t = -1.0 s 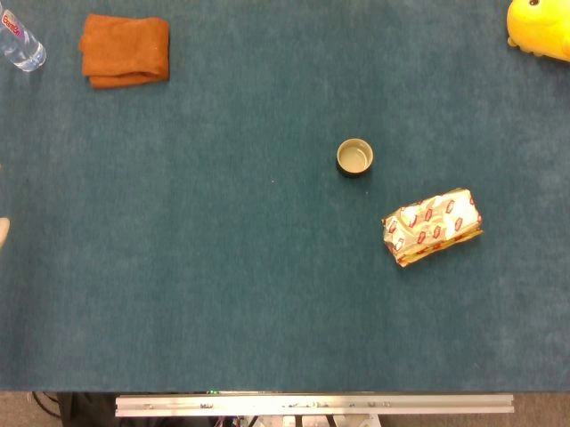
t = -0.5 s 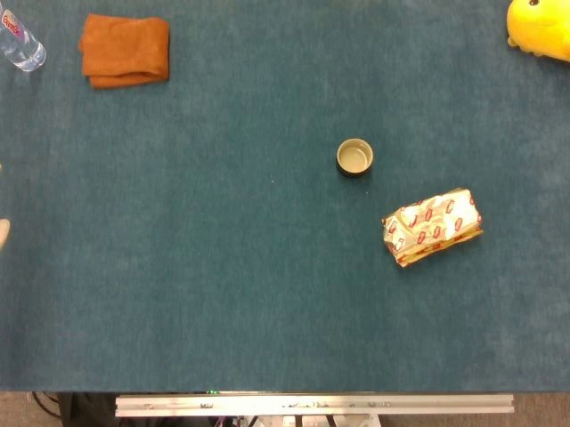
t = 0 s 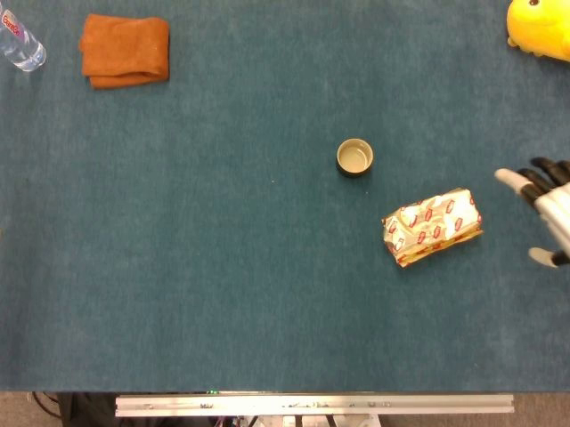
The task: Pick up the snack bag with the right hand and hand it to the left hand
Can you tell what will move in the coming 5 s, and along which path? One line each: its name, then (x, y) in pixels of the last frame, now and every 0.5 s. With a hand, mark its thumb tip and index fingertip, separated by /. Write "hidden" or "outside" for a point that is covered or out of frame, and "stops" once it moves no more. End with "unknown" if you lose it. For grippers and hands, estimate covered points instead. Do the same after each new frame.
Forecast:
gold snack bag with red logos: (432, 227) (432, 227) (431, 230) (431, 229) (431, 227) (428, 219) (412, 204) (365, 191) (322, 181) (288, 181) (259, 179)
left robot hand: outside outside outside outside outside outside (18, 224)/(16, 168) (54, 216)/(57, 159) (74, 210)/(77, 154) (79, 207)/(83, 155) (92, 206)/(94, 161)
right robot hand: (530, 253)/(497, 173) (477, 245)/(434, 180) (460, 245)/(416, 185) (457, 243)/(419, 191) (447, 236)/(422, 200) (444, 228)/(423, 193) (431, 216)/(408, 177) (387, 200)/(361, 161) (347, 187)/(318, 149) (314, 186)/(283, 149) (284, 184)/(253, 149)

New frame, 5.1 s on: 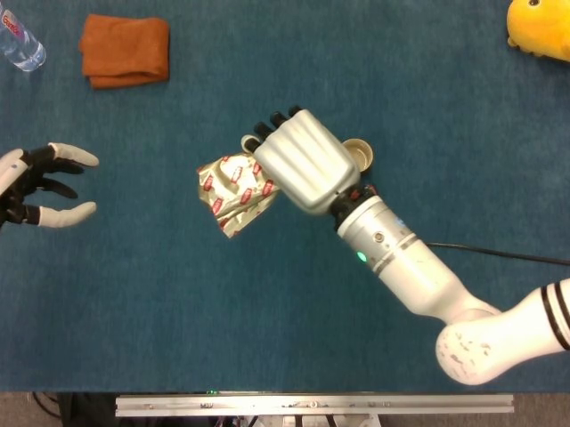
gold snack bag with red logos: (253, 179) (226, 178) (209, 176) (197, 175) (186, 177) (183, 179) (183, 181) (185, 183) (188, 187) (192, 201) (192, 201)
left robot hand: (94, 206)/(97, 163) (121, 214)/(125, 173) (131, 208)/(134, 171) (146, 208)/(150, 173) (158, 205)/(156, 168) (165, 205)/(156, 171) (167, 204)/(155, 174) (169, 203)/(157, 176) (173, 207)/(160, 180) (173, 221)/(165, 189) (172, 221)/(166, 187)
right robot hand: (278, 183)/(247, 149) (249, 184)/(216, 150) (231, 182)/(198, 148) (217, 181)/(182, 148) (204, 184)/(171, 151) (199, 186)/(166, 155) (199, 189)/(167, 157) (203, 191)/(169, 158) (207, 194)/(163, 137) (224, 189)/(163, 111) (272, 173)/(214, 105)

